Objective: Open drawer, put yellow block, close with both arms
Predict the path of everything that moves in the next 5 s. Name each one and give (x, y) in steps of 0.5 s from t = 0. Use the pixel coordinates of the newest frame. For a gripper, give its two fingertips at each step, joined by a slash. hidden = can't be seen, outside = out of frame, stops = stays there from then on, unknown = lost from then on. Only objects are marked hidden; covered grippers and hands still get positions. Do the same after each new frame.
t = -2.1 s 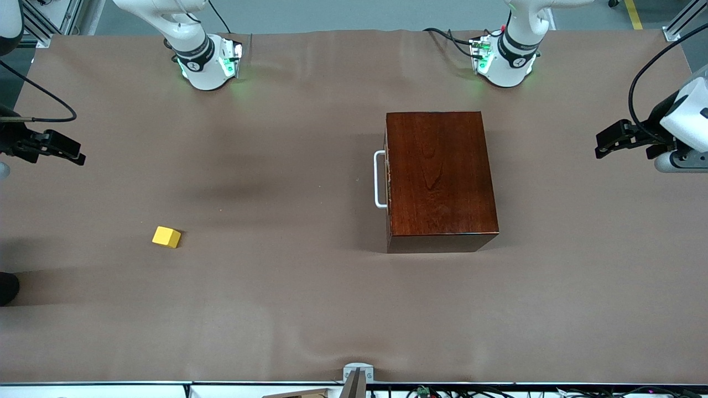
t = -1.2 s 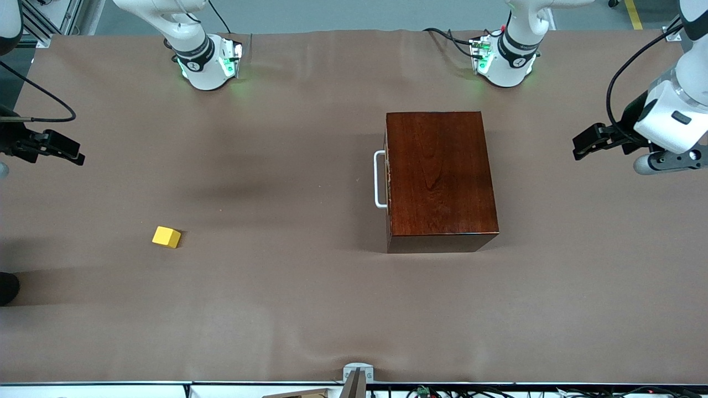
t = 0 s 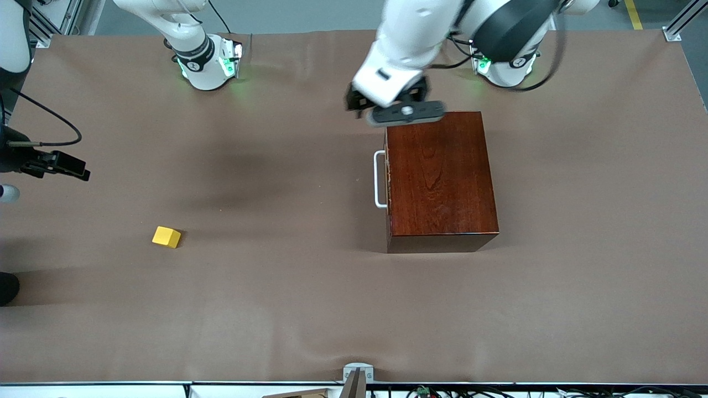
wooden drawer with white handle: (434, 181) (434, 181) (434, 181) (434, 181) (433, 181) (433, 181) (433, 181) (423, 181) (415, 181) stops
robot's left gripper: (361, 115)/(402, 111) (324, 136)/(359, 131) (327, 148)/(361, 142) (339, 160)/(370, 156) (348, 169)/(378, 166) (350, 173)/(379, 170) (345, 176)/(375, 174) (332, 179)/(362, 177) (325, 180)/(355, 178) stops
robot's right gripper: (45, 174)/(87, 176) (55, 185)/(96, 188) (59, 192)/(99, 195) (77, 217)/(114, 220) (97, 232)/(130, 234) (120, 243)/(150, 250) (147, 241)/(173, 249) (159, 234)/(180, 241) (162, 234)/(178, 237) (153, 243)/(170, 241) (150, 246)/(169, 239)

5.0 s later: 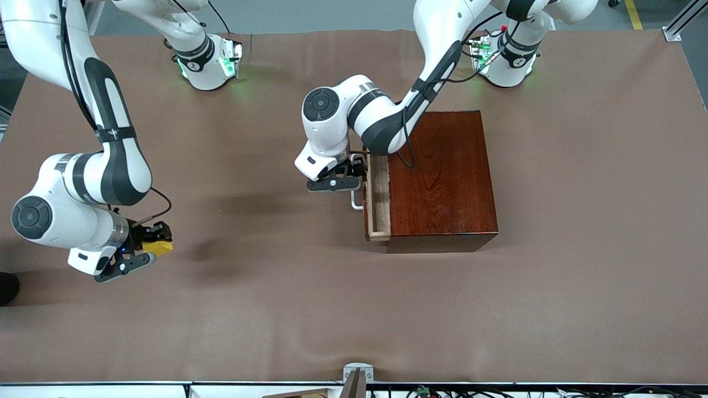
yellow block: (159, 245) (159, 246) (162, 246) (169, 246) (176, 246) (174, 245) (166, 244) (158, 242) stops
wooden drawer with white handle: (413, 181) (412, 181) (412, 181) (412, 181) (412, 181) (411, 181) (411, 181) (411, 181) (407, 182) (396, 182) (388, 182)
robot's left gripper: (322, 181)/(353, 179) (320, 181)/(351, 179) (320, 187)/(351, 185) (320, 187)/(351, 185) (320, 187)/(351, 185) (321, 187)/(352, 185) (321, 187)/(352, 185) (321, 187)/(352, 185) (320, 187)/(350, 185) (306, 188)/(338, 186) (297, 186)/(329, 186)
robot's right gripper: (150, 246)/(168, 238) (149, 249)/(165, 235) (151, 255)/(164, 238) (162, 258)/(171, 239) (173, 259)/(178, 238) (168, 255)/(171, 234) (158, 255)/(160, 234) (153, 255)/(154, 234) stops

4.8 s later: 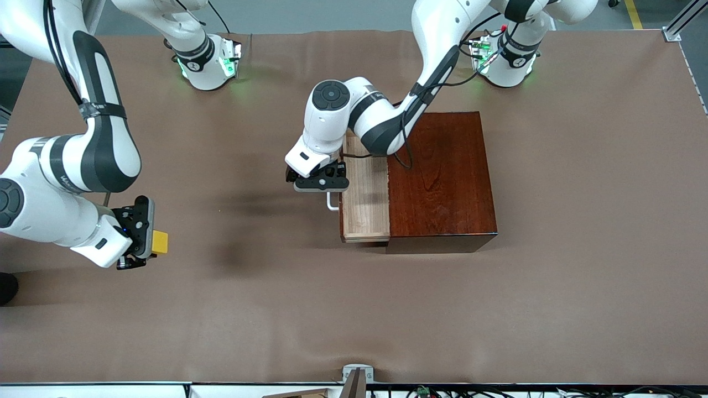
yellow block: (156, 242) (157, 242) (159, 241) (202, 233) (289, 206) (330, 190) (360, 178) stops
robot's left gripper: (297, 186)/(329, 186) (295, 185)/(327, 185) (287, 181)/(319, 182) (302, 171)/(338, 168) (407, 153)/(450, 153) (502, 147)/(546, 150) (567, 150)/(612, 151) (581, 148)/(627, 149) (579, 148)/(625, 149) (552, 142)/(597, 148) (436, 104)/(474, 125)
robot's right gripper: (153, 255)/(154, 234) (153, 255)/(154, 234) (154, 254)/(155, 234) (193, 247)/(191, 227) (284, 216)/(279, 196) (350, 181)/(346, 163) (360, 189)/(357, 172) (364, 193)/(360, 167) (349, 187)/(349, 157) (274, 198)/(288, 164) (151, 216)/(184, 184)

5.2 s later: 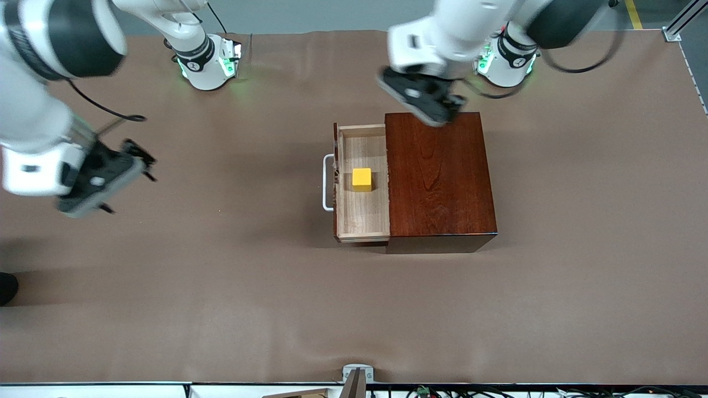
yellow block: (362, 179) (362, 179) (362, 179) (365, 179) (376, 179) (386, 178) hidden hidden hidden hidden hidden
wooden drawer with white handle: (383, 182) (383, 182) (383, 182) (387, 182) (399, 182) (411, 181) (425, 181) (430, 181) stops
robot's left gripper: (397, 94)/(430, 121) (317, 113)/(330, 147) (312, 165)/(319, 195) (314, 172)/(320, 201) (326, 174)/(331, 203) (348, 166)/(352, 196) (369, 164)/(372, 195) (380, 164)/(383, 195) (371, 170)/(376, 199) (343, 152)/(367, 176) (466, 150)/(512, 166)
robot's right gripper: (112, 209)/(151, 180) (35, 177)/(84, 158) (51, 148)/(95, 143) (44, 135)/(87, 136) (38, 132)/(81, 134) (38, 130)/(81, 132) (37, 130)/(80, 132) (35, 124)/(78, 126) stops

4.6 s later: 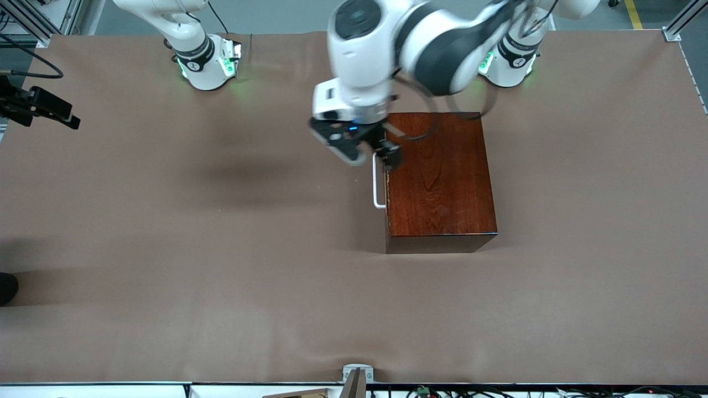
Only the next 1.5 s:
robot's left gripper: (359, 147)/(388, 169) (500, 148)/(550, 160) (575, 152)/(625, 154) (591, 150)/(640, 149)

